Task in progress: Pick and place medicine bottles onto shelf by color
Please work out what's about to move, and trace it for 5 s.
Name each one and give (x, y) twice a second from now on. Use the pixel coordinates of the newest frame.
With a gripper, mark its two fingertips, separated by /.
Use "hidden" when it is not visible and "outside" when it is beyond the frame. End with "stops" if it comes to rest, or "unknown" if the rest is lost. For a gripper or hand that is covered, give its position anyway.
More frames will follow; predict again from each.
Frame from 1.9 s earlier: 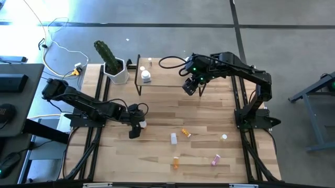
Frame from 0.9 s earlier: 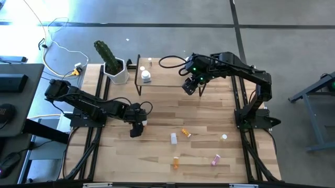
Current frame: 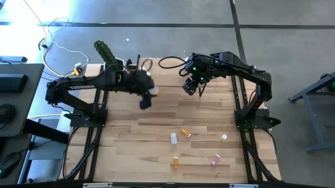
orange pill bottle with white cap: (155, 92) (152, 61) (157, 59) (162, 60) (162, 65) stops
robot's left gripper: (155, 88)/(156, 95) (151, 59)/(154, 65) (153, 57)/(157, 62) (159, 58)/(163, 63) (160, 64)/(163, 69) (159, 65)/(162, 70) (158, 63)/(161, 70) (158, 65)/(162, 72) (158, 62)/(162, 69) (153, 62)/(157, 70) (153, 77)/(157, 85)
robot's right gripper: (187, 84)/(192, 78) (189, 76)/(194, 70) (193, 69)/(198, 63) (194, 67)/(199, 61) (194, 67)/(199, 61) (194, 67)/(199, 61) (194, 67)/(199, 61) (194, 67)/(199, 61) (194, 67)/(199, 62) (193, 67)/(199, 62) (192, 70)/(198, 65)

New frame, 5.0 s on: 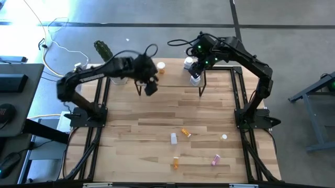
robot's left gripper: (153, 77)/(157, 85) (146, 91)/(149, 98) (140, 105)/(141, 113) (136, 115)/(136, 123) (135, 122)/(134, 130) stops
robot's right gripper: (192, 70)/(198, 65) (189, 78)/(194, 72) (184, 97)/(190, 93) (179, 118)/(185, 115) (183, 129)/(190, 127) (163, 134)/(169, 133) (161, 133)/(167, 130) (168, 129)/(174, 127) (169, 131)/(176, 129) (170, 136)/(177, 134) (171, 136)/(176, 135)

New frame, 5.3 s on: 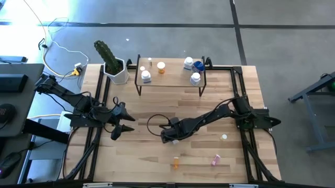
plain white medicine bottle: (174, 139) (169, 118) (164, 98) (164, 86) (163, 74) (163, 62) (155, 69) hidden (180, 59) (185, 67) (174, 77)
robot's left gripper: (135, 121)/(134, 130) (135, 121)/(134, 130) (134, 112)/(133, 122) (134, 111)/(133, 120) (134, 110)/(133, 120) (134, 109)/(134, 118) (134, 109)/(133, 118) (133, 103)/(134, 112) (128, 88)/(133, 96) (125, 85)/(131, 92) (125, 84)/(131, 91)
robot's right gripper: (171, 136)/(175, 134) (161, 122)/(165, 121) (162, 94)/(166, 93) (165, 80)/(170, 80) (167, 73)/(172, 72) (161, 61)/(165, 59) (154, 73)/(158, 70) (158, 67)/(162, 63) (178, 61)/(181, 56) (185, 66)/(186, 62) (172, 78)/(174, 73)

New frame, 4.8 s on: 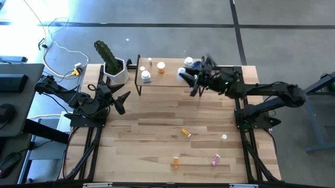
plain white medicine bottle: (181, 73) (167, 81) (162, 81) (162, 78) stops
robot's left gripper: (125, 84)/(131, 91) (127, 86)/(132, 94) (129, 89)/(133, 98) (129, 89)/(133, 98) (129, 89)/(133, 97) (129, 89)/(133, 97) (129, 89)/(133, 97) (129, 89)/(133, 98) (131, 93)/(134, 102) (134, 93)/(137, 102) (134, 90)/(137, 98)
robot's right gripper: (179, 74)/(180, 70) (164, 79)/(167, 76) (157, 81)/(161, 78) (158, 77)/(162, 75) (160, 73)/(164, 71) (159, 74)/(163, 72) (156, 77)/(162, 73) (158, 73)/(164, 69) (167, 85)/(173, 80) (184, 106)/(189, 102) (201, 126)/(206, 121)

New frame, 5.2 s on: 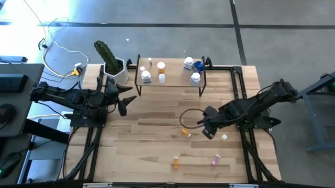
small pale vial with white cap: (224, 138) hidden hidden hidden hidden hidden hidden hidden (183, 106) (182, 91) (182, 72)
robot's left gripper: (133, 88)/(137, 96) (134, 90)/(137, 97) (134, 90)/(137, 97) (135, 91)/(139, 99) (138, 94)/(142, 101) (138, 94)/(142, 101) (138, 94)/(142, 101) (138, 93)/(142, 101) (139, 91)/(143, 99) (140, 89)/(143, 97) (139, 85)/(142, 93)
robot's right gripper: (208, 129)/(212, 123) (221, 135)/(225, 129) (221, 137)/(227, 132) (221, 138)/(227, 133) (221, 138)/(227, 133) (221, 138)/(227, 134) (223, 139)/(226, 137) (209, 139)/(212, 137) (192, 117)/(195, 116) (185, 91)/(188, 90) (185, 68)/(188, 67)

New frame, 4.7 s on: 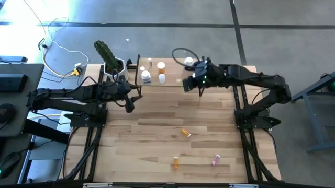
small pale vial with white cap: (181, 80) (183, 67) (185, 54) (186, 59) hidden hidden hidden hidden hidden hidden hidden
robot's right gripper: (184, 81)/(187, 80) (186, 59)/(189, 57) (188, 50)/(191, 48) (187, 65)/(189, 62) (186, 73)/(187, 70) (188, 73)/(188, 69) (187, 74)/(187, 70) (187, 75)/(187, 72) (185, 76)/(186, 70) (184, 74)/(185, 68) (186, 69)/(188, 64)

